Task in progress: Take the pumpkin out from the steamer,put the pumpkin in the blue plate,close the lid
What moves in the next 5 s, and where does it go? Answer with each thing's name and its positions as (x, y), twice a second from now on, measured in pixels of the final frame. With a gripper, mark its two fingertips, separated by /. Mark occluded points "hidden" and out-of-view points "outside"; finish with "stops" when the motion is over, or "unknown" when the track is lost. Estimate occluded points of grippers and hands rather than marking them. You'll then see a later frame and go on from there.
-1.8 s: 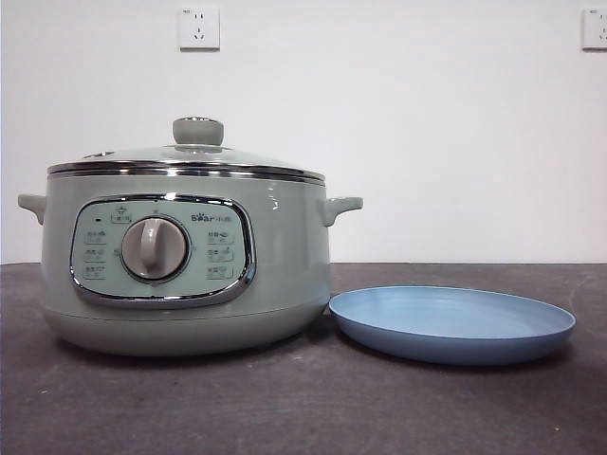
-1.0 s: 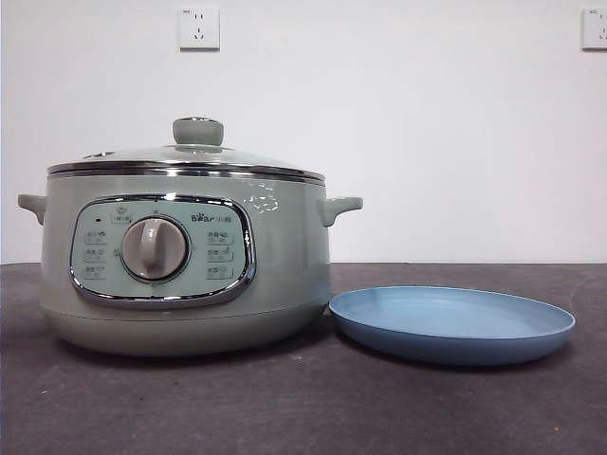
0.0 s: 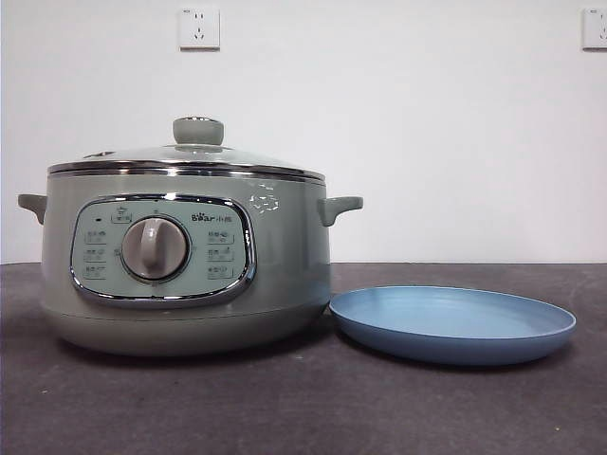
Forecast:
glass steamer lid: (187, 155) (187, 155) (187, 155) (186, 152) (174, 104) (165, 69) hidden hidden hidden hidden hidden
orange pumpkin: hidden hidden hidden hidden hidden hidden hidden hidden hidden (379, 84) (438, 134)
left gripper: outside (157, 45)/(205, 12) (179, 136)/(231, 124) (182, 133)/(223, 127) (166, 77)/(208, 72) (154, 36)/(196, 31) outside outside outside outside outside
right gripper: outside outside outside outside outside outside (344, 5)/(378, 73) (179, 126)/(258, 151) (155, 215)/(229, 221) (270, 148)/(341, 142) (398, 136)/(478, 123)

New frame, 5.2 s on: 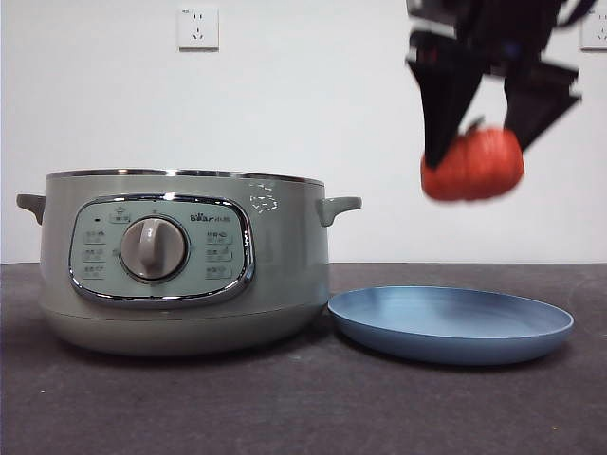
glass steamer lid: hidden hidden hidden (106, 36) (159, 112) (182, 150) stops
orange pumpkin: (472, 163) (467, 279) (461, 297) (466, 300) stops
left gripper: outside outside outside outside (157, 83)/(199, 79) (179, 131)/(221, 128) (175, 107)/(214, 101) (158, 51)/(192, 39) outside (48, 44)/(61, 0) (38, 46)/(48, 0)
right gripper: (431, 168)/(514, 154) (425, 283)/(508, 270) (417, 296)/(501, 286) (428, 195)/(515, 204) (471, 43)/(559, 67) (499, 13)/(590, 40) (503, 11)/(594, 32) (513, 3)/(602, 11) outside (541, 0)/(604, 24) outside

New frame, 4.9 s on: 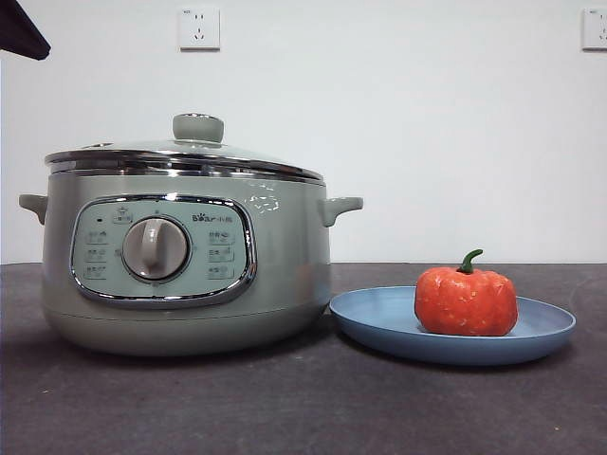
left gripper: (46, 55)/(57, 0) (5, 13)/(14, 0) outside outside outside outside outside outside outside outside outside

